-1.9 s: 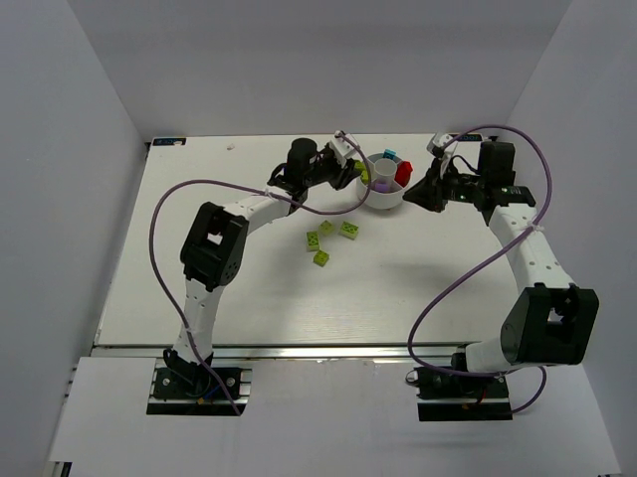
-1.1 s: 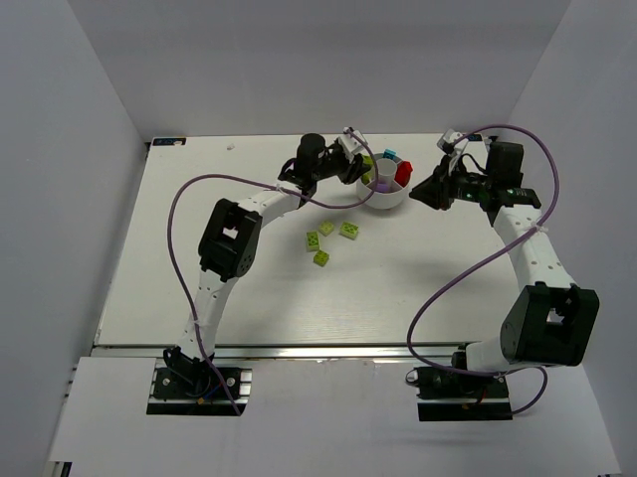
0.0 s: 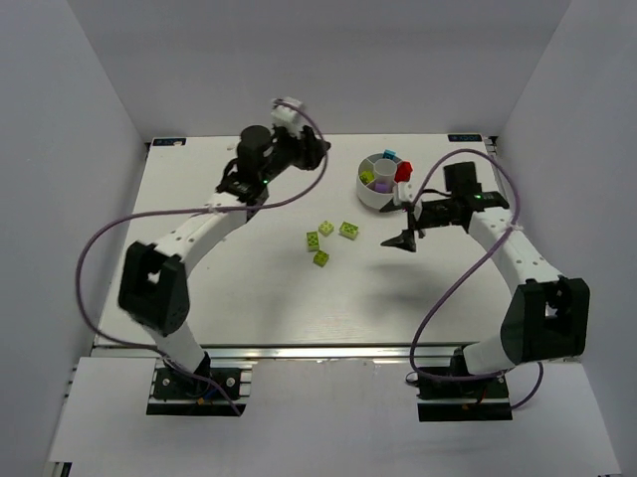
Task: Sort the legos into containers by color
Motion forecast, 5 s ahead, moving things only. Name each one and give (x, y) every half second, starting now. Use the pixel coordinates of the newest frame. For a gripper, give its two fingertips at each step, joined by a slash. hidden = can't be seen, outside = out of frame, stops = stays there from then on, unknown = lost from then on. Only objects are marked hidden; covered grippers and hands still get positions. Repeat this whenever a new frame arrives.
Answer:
robot's left gripper: (314, 137)/(328, 143) (240, 239)/(262, 232) (229, 243)/(251, 232) (229, 244)/(251, 234) (229, 244)/(251, 233) (230, 244)/(251, 233) (233, 243)/(254, 233) (233, 244)/(254, 233) (234, 244)/(255, 233) (237, 243)/(257, 233) (249, 248)/(269, 239)
robot's right gripper: (379, 243)/(378, 212) (320, 273)/(325, 252) (311, 261)/(323, 245) (318, 261)/(324, 254) (317, 201)/(323, 191) (363, 157)/(371, 150) (363, 159)/(371, 151) (362, 166)/(369, 159) (365, 167)/(373, 160) (361, 164)/(372, 154) (348, 183)/(353, 168)

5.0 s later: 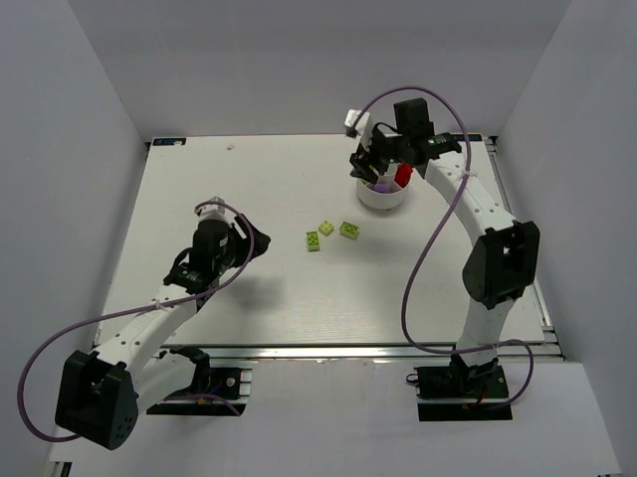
light green rectangular lego brick: (349, 231) (349, 231) (349, 231) (349, 231) (352, 217) (371, 180) (380, 164) (381, 162) hidden hidden hidden
robot's left gripper: (248, 247)/(268, 237) (251, 248)/(270, 239) (250, 249)/(269, 240) (250, 249)/(269, 240) (250, 250)/(269, 240) (251, 249)/(270, 239) (252, 249)/(271, 239) (254, 250)/(272, 241) (255, 251)/(273, 241) (261, 249)/(277, 241) (293, 238)/(305, 235)
robot's right gripper: (350, 175)/(356, 155) (343, 232)/(352, 214) (338, 225)/(348, 208) (339, 232)/(347, 217) (341, 231)/(345, 223) (367, 167)/(374, 160) (377, 153)/(385, 150) (379, 151)/(387, 147) (378, 154)/(388, 151) (379, 155)/(400, 144) (383, 166)/(384, 163)

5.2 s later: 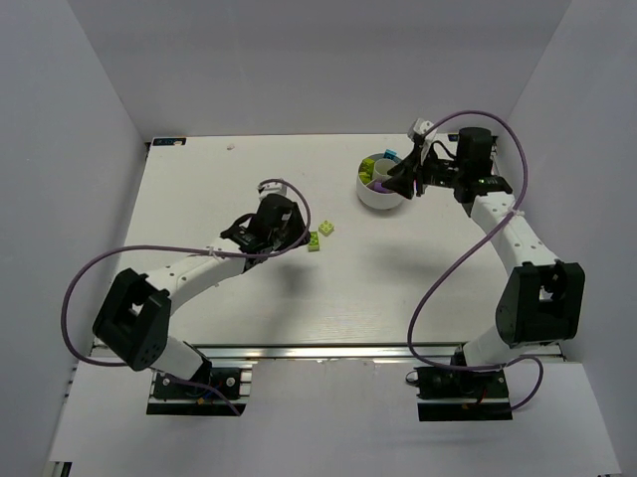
light green rectangular lego brick: (313, 241) hidden (313, 241) hidden hidden hidden (340, 236) (346, 237) (348, 228) (359, 191) (384, 167)
robot's left gripper: (295, 237)/(308, 234) (299, 247)/(317, 245) (305, 240)/(322, 238) (305, 242)/(319, 241) (309, 244)/(319, 243) (325, 242)/(335, 244) (338, 240)/(346, 243) (340, 240)/(348, 243) (333, 233)/(351, 241) (307, 228)/(334, 230) (292, 234)/(320, 232)
robot's right gripper: (381, 183)/(387, 172) (385, 205)/(400, 187) (386, 205)/(403, 188) (386, 203)/(403, 187) (377, 204)/(391, 196) (351, 219)/(362, 220) (337, 227)/(345, 229) (335, 235)/(341, 236) (336, 230)/(339, 231) (365, 171)/(369, 170) (388, 156)/(393, 155)

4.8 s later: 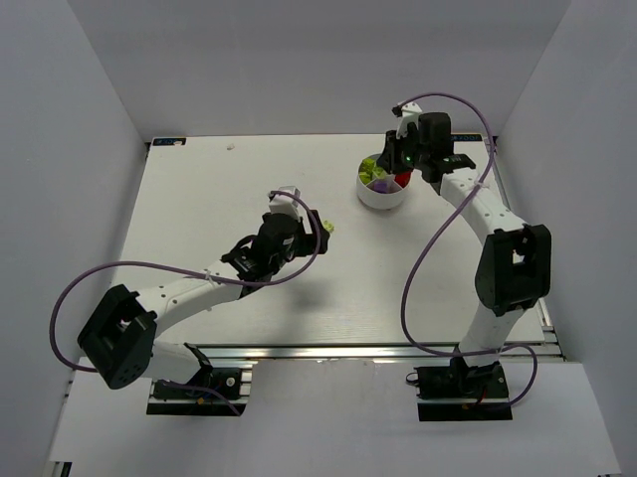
small light green square lego brick: (326, 228) (326, 228) (326, 228) (326, 228) (326, 228) (326, 228) (326, 228) (326, 213) hidden (385, 170) (384, 171)
robot's left gripper: (299, 232)/(326, 232) (290, 236)/(318, 233) (286, 235)/(314, 232) (279, 233)/(304, 229) (251, 237)/(271, 228) (249, 242)/(268, 233) stops
robot's right gripper: (378, 162)/(383, 160) (390, 153)/(394, 151) (382, 157)/(395, 153) (361, 173)/(377, 153) (318, 220)/(332, 203) (324, 230)/(337, 216) (324, 231)/(331, 223) (327, 215)/(333, 209) (373, 162)/(381, 156) (381, 168)/(389, 162) (380, 173)/(398, 158)

